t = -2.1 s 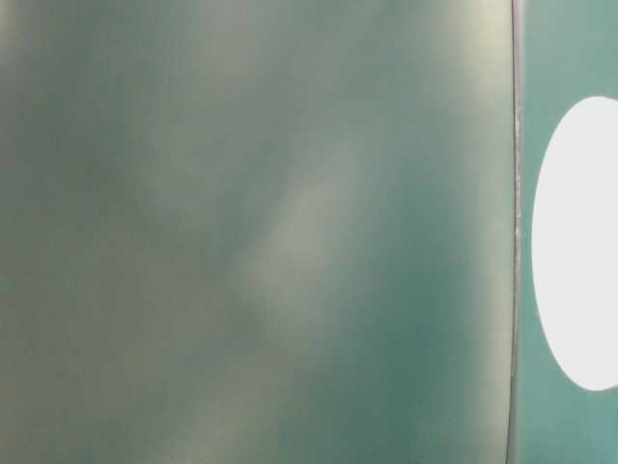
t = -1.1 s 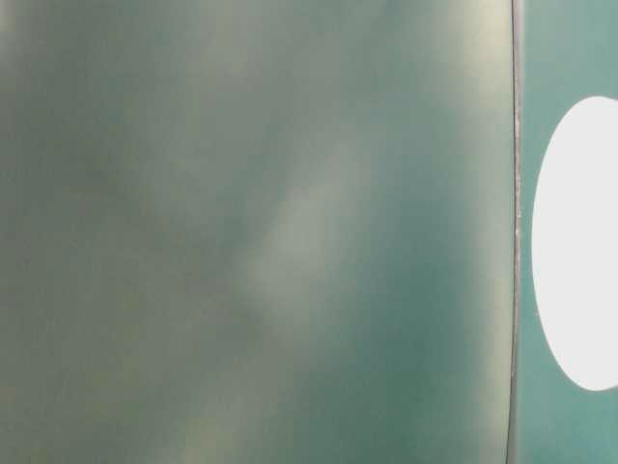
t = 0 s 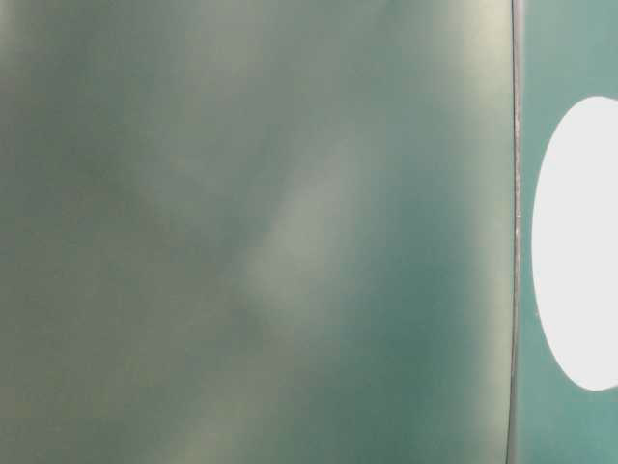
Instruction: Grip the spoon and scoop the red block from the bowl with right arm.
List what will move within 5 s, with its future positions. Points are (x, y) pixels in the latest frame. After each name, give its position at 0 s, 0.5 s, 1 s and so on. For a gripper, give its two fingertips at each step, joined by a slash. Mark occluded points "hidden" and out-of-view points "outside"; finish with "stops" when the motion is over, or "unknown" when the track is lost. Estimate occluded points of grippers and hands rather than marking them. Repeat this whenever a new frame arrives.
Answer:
red plastic spoon: hidden hidden hidden hidden (522, 17) (414, 47) (384, 75) (399, 101) (436, 131) (473, 136) (518, 124)
black robot gripper: outside outside outside outside outside outside (338, 18)/(329, 25) (347, 51)/(339, 59) (377, 94)/(370, 101) (412, 110)/(407, 115) (458, 107)/(455, 111)

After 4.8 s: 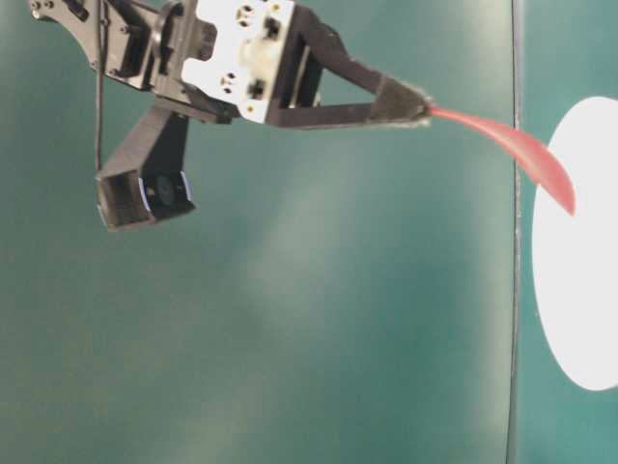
red plastic spoon: (491, 130) (555, 117) (579, 130) (579, 173) (578, 216) (573, 247) (569, 254) (561, 262) (550, 266) (542, 271) (537, 265)
orange-red block: hidden hidden hidden hidden hidden (616, 330) (615, 335) (612, 340) (604, 347) (597, 351) (589, 349)
black robot gripper: (430, 109)/(426, 114) (496, 104)/(494, 107) (522, 118)/(520, 120) (523, 160)/(522, 159) (522, 200)/(522, 197) (518, 228)/(518, 224) (514, 235)/(515, 231) (505, 244)/(506, 240) (494, 247)/(496, 243) (487, 249)/(489, 245) (483, 241)/(485, 237)

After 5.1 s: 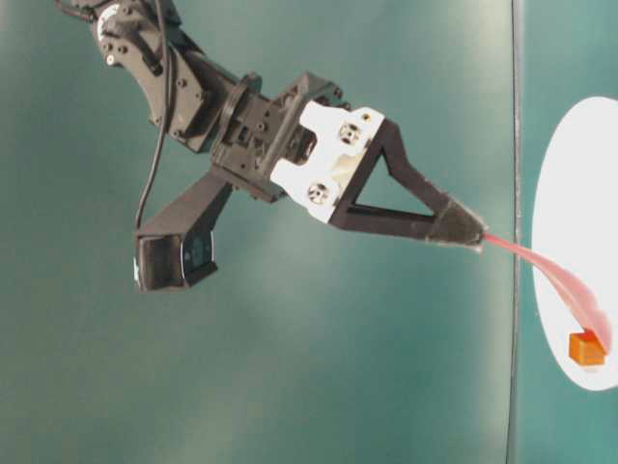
red plastic spoon: (536, 262) (541, 257) (558, 256) (545, 252) (533, 238) (528, 216) (526, 188) (524, 181) (521, 173) (434, 171) (369, 167)
orange-red block: (587, 348) (589, 347) (605, 348) (582, 340) (560, 327) (544, 303) (538, 273) (533, 265) (528, 258) (436, 255) (371, 251)
black robot gripper: (482, 238)/(484, 234) (486, 231)/(488, 227) (508, 227)/(506, 229) (495, 216)/(493, 219) (488, 197)/(483, 201) (488, 170)/(482, 174) (491, 138)/(484, 141) (491, 128)/(483, 132) (491, 119)/(482, 123) (402, 114)/(394, 119) (336, 111)/(328, 115)

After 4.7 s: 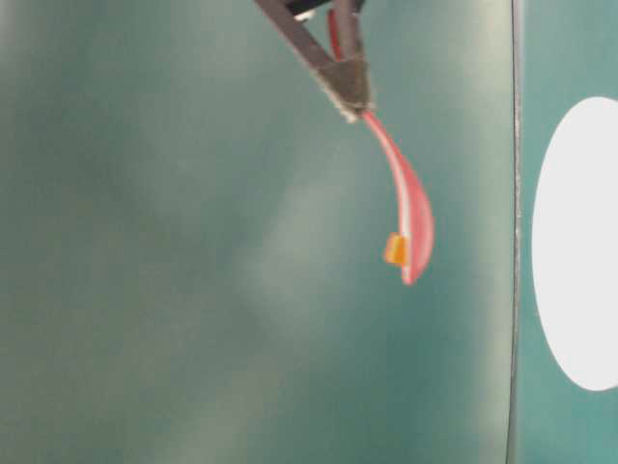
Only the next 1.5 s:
red plastic spoon: (398, 166) (349, 167) stops
orange-red block: (400, 249) (352, 251) (354, 251) (356, 250)
black robot gripper: (364, 109)/(356, 114) (317, 112)/(309, 116) stops

